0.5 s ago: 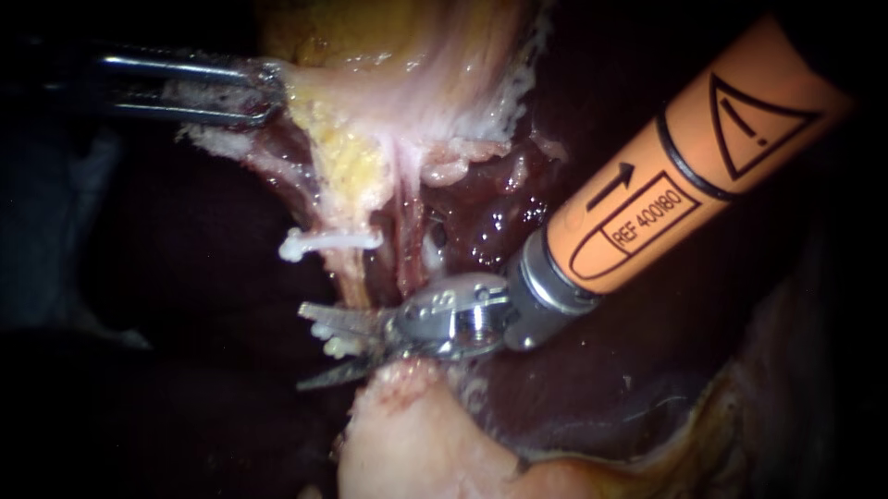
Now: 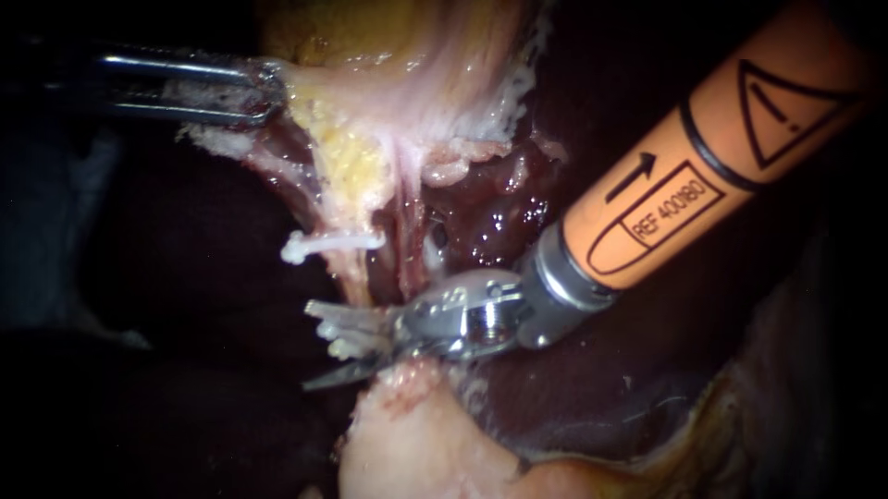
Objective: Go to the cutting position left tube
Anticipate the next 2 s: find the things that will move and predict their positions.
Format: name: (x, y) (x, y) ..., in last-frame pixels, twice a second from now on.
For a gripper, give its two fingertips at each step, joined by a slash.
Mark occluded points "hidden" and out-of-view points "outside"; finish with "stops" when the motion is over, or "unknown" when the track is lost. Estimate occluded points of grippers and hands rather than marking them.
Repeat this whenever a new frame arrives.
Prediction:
right gripper: (307, 305)/(304, 385) (380, 287)/(377, 369) (388, 259)/(384, 334) (350, 269)/(332, 335) (318, 276)/(286, 336)

